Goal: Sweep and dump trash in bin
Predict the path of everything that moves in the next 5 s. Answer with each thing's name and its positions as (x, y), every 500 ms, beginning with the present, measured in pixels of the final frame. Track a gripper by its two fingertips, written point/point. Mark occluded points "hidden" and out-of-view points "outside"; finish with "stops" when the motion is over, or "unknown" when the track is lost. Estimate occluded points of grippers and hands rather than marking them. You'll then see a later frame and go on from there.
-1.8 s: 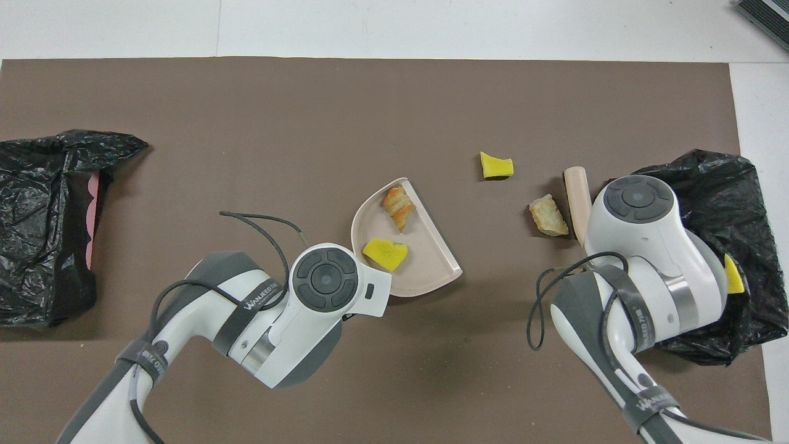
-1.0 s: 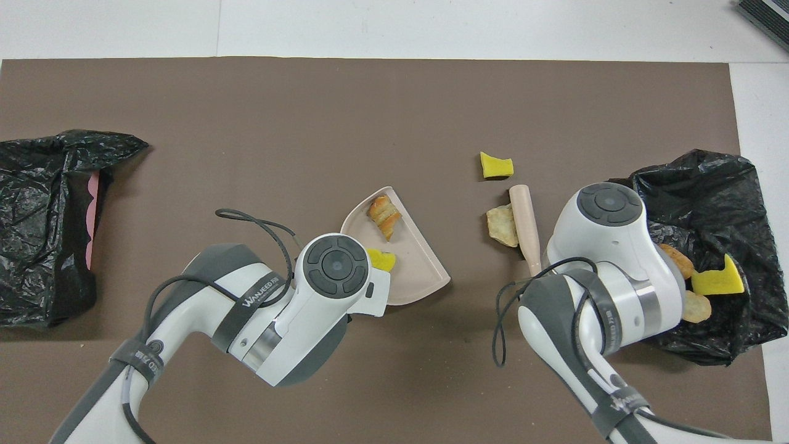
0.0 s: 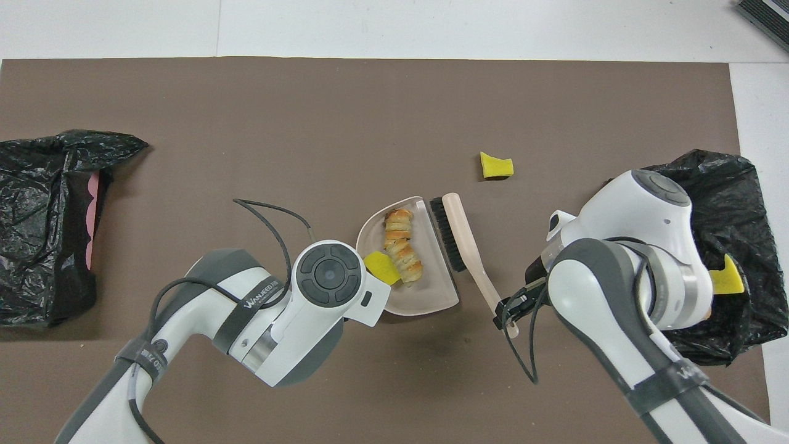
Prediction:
beige dustpan: (391, 263) (385, 253) (380, 258) (380, 259) (378, 258) (373, 257) (364, 237) (311, 209) (235, 187) (127, 191) (38, 206)
beige hand brush: (476, 263) (516, 221) (547, 176) (526, 181) (477, 219) (439, 258) (452, 253) (438, 270) (412, 300) (377, 349) (376, 374)
golden croissant piece: (398, 226) (385, 218) (376, 224) (375, 224) (375, 224) (375, 223) (364, 204) (322, 175) (258, 151) (162, 152) (71, 165)
pale croissant piece: (404, 260) (396, 252) (389, 256) (387, 258) (387, 259) (386, 261) (375, 243) (324, 218) (250, 198) (145, 203) (71, 212)
yellow sponge piece: (382, 268) (375, 259) (370, 263) (369, 264) (367, 264) (364, 265) (353, 249) (298, 222) (222, 199) (118, 201) (44, 210)
yellow sponge piece: (496, 165) (496, 165) (496, 165) (480, 171) (441, 199) (404, 241) (398, 233) (352, 213) (283, 198) (181, 205) (85, 222)
robot's left gripper: (327, 291)/(322, 277) (322, 291)/(315, 277) (317, 298)/(310, 284) (316, 299)/(309, 285) (315, 298)/(308, 283) (315, 295)/(308, 282) (296, 270)/(289, 256) (251, 232)/(246, 217) (143, 203)/(141, 185) (41, 206)/(40, 187) outside
robot's right gripper: (522, 307)/(512, 312) (564, 257)/(551, 263) (581, 211)/(568, 218) (548, 231)/(536, 236) (497, 265)/(486, 271) (469, 311)/(458, 317) (485, 305)/(474, 309) (482, 311)/(468, 313) (427, 371)/(411, 371) (397, 422)/(381, 424) (391, 442)/(376, 443)

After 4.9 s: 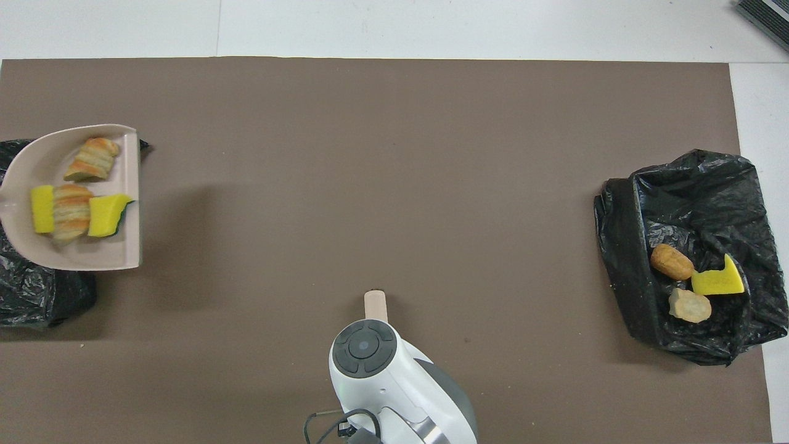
beige dustpan: (49, 199) (9, 225) (0, 231) hidden hidden hidden (0, 216) (17, 210) (82, 203) (172, 197) (270, 197)
golden croissant piece: (92, 159) (19, 180) (0, 184) (5, 193) (38, 205) (38, 205) (38, 205) hidden hidden hidden hidden
pale croissant piece: (71, 212) hidden hidden (42, 246) (44, 249) (44, 249) (44, 249) hidden (44, 249) hidden hidden
yellow sponge piece: (44, 210) hidden hidden hidden (6, 229) (2, 226) hidden hidden hidden hidden hidden
yellow sponge piece: (108, 215) (28, 240) (4, 246) (6, 253) (5, 257) (5, 255) hidden hidden (5, 254) (5, 254) hidden
robot's left gripper: outside outside outside outside outside outside outside outside outside (112, 256)/(97, 243) (236, 270)/(217, 264)
robot's right gripper: (395, 439)/(379, 441) outside (398, 439)/(362, 440) (433, 364)/(385, 353) (530, 282)/(481, 272) (611, 224)/(556, 209) (715, 213)/(644, 203) (745, 234)/(673, 222) stops

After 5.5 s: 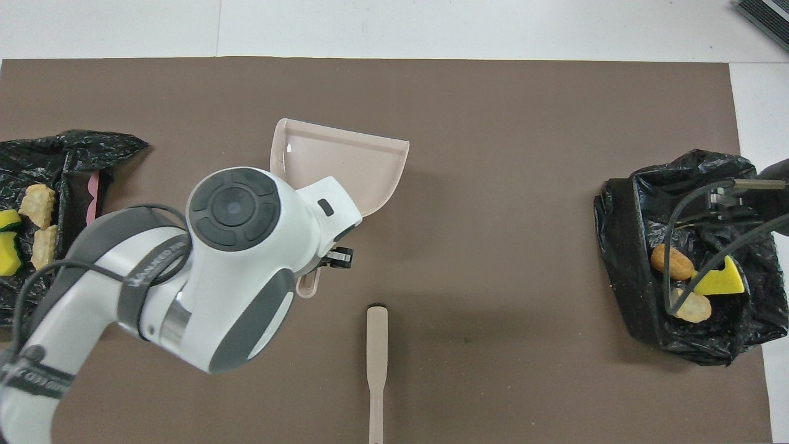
beige dustpan: (335, 191) (376, 195) (380, 200) (374, 199) stops
robot's left gripper: (326, 257)/(308, 254) (383, 250)/(367, 250) (387, 250)/(372, 250) (387, 243)/(357, 245) (363, 230)/(315, 233) (277, 193)/(226, 195) (195, 190)/(140, 190) (121, 196)/(64, 194) (95, 193)/(36, 197) (81, 215)/(16, 218) (78, 227)/(12, 226)

